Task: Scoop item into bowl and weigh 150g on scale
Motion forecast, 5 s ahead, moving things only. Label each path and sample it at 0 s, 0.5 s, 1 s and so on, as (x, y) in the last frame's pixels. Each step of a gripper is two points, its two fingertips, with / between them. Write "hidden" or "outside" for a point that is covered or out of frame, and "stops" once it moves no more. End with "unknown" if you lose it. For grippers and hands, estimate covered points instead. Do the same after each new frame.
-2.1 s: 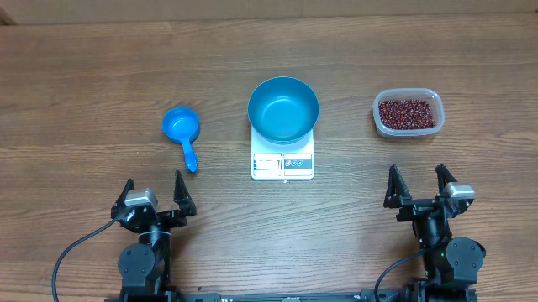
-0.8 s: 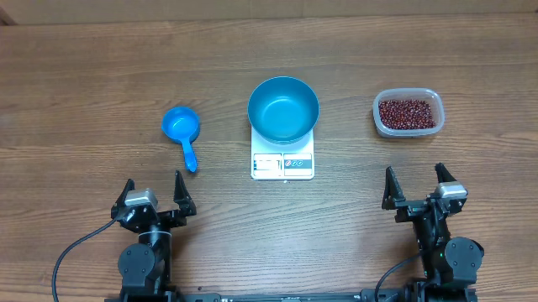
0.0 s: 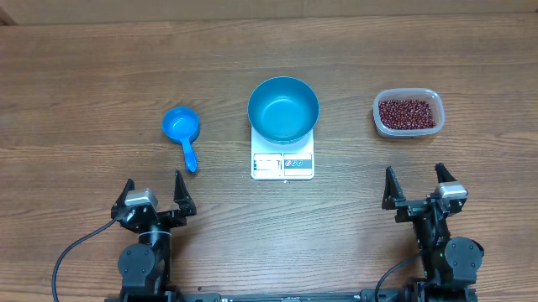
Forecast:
robot's left gripper: (134, 181)/(177, 173) (134, 181)/(178, 173) (134, 177)/(179, 171) (104, 168)/(160, 162) (119, 118)/(174, 111) (175, 126)/(175, 126) (155, 132)/(179, 126) (180, 151)/(197, 146) (191, 151)/(199, 144) (187, 144)/(192, 135) (191, 142)/(194, 136)

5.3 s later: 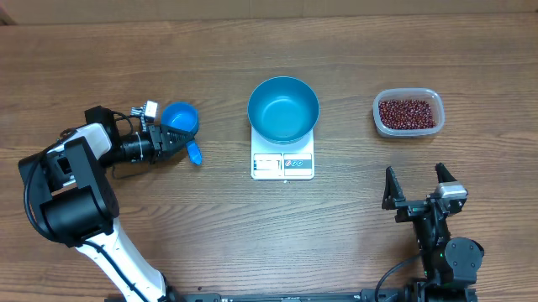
blue measuring scoop: (183, 128) (183, 126) (182, 124) (183, 122) (182, 118) (182, 117) (187, 110) (199, 116) (208, 120) (207, 114) (207, 114)
robot's left gripper: (190, 139)/(193, 135) (188, 141)/(191, 137) (192, 137)/(195, 132) (195, 135)/(197, 131) (192, 130)/(195, 126) (193, 127)/(194, 125) (197, 122)/(197, 122) (204, 140)/(209, 135) (203, 129)/(208, 124) (206, 128)/(211, 122) (214, 129)/(218, 121)

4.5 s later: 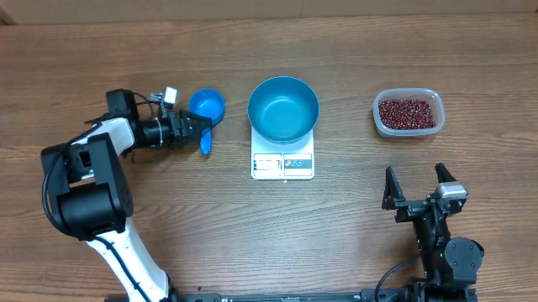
blue measuring scoop: (207, 114) (207, 114) (208, 114) (208, 114) (208, 114) (208, 113) (203, 105) (196, 93) (199, 78) (210, 72) (222, 73)
robot's left gripper: (206, 128)/(211, 122) (214, 129)/(218, 121) (217, 129)/(222, 121) (209, 126)/(213, 121) (212, 125)/(214, 121) (215, 127)/(216, 125) (212, 117)/(213, 117) (207, 112)/(207, 112) (199, 86)/(199, 85) (230, 94)/(230, 94) (232, 94)/(232, 94)
robot's right gripper: (389, 170)/(435, 165) (389, 170)/(435, 165) (389, 170)/(435, 165) (389, 170)/(435, 165) (389, 170)/(435, 165) (389, 170)/(435, 165) (389, 170)/(435, 165) (389, 170)/(435, 165) (389, 170)/(435, 165) (388, 168)/(435, 159) (394, 155)/(443, 136)

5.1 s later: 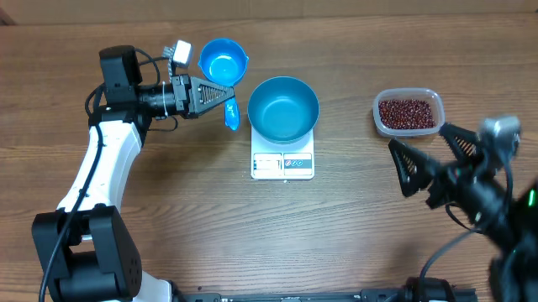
blue measuring scoop: (224, 73) (234, 69) (243, 65) (252, 57) (255, 55) (258, 53) (258, 53) (258, 53) (259, 53) (287, 60) (355, 80)
robot's left gripper: (232, 92)/(232, 92) (239, 93)/(239, 93) (250, 87)/(250, 87) (260, 75)/(260, 75) (265, 73)/(265, 73) (265, 73)/(265, 73) (265, 73)/(265, 73) (265, 73)/(265, 73) (265, 75)/(265, 75) (264, 78)/(263, 71) (229, 64)/(227, 60)
robot's right gripper: (392, 143)/(438, 128) (347, 111)/(352, 111) (269, 120)/(276, 113) (259, 103)/(267, 101) (259, 96)/(262, 98) (256, 95)/(259, 97) (252, 99)/(253, 101) (252, 97)/(254, 98) (253, 95)/(253, 95) (255, 93)/(255, 93) (328, 101)/(328, 101)

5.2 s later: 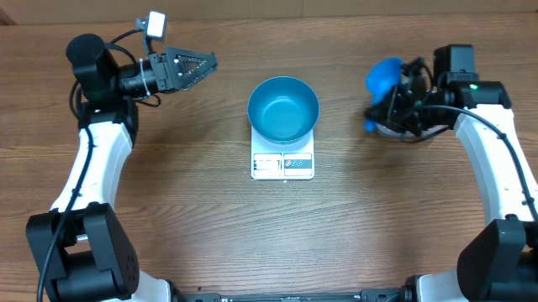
blue measuring scoop: (382, 87) (424, 96) (427, 93) (426, 90) (421, 89) (415, 88) (418, 89) (425, 91) stops
robot's left gripper: (215, 66)/(214, 61) (193, 103)/(210, 84) (185, 109)/(205, 94) (201, 125)/(228, 115) (233, 115)/(255, 112) (244, 134)/(273, 132) (259, 114)/(260, 114) (293, 163)/(293, 163) (289, 176)/(289, 176) (298, 170)/(298, 170) (290, 171)/(290, 172)
robot's right gripper: (368, 117)/(368, 117) (405, 130)/(405, 130) (407, 127)/(407, 127) (390, 122)/(390, 122) (356, 114)/(356, 114) (396, 120)/(396, 120) (406, 123)/(406, 123) stops

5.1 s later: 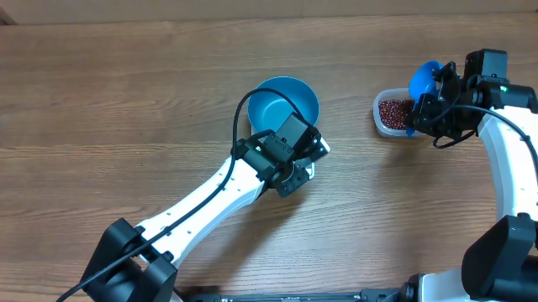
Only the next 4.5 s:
robot's left gripper: (290, 168)/(291, 168) (289, 167)/(289, 167) (284, 170)/(284, 170) (300, 155)/(300, 155) (297, 162)/(297, 162) (290, 159)/(290, 160) (289, 161)/(289, 161) (288, 162)/(288, 162) (288, 167)/(288, 167) (292, 152)/(293, 153)

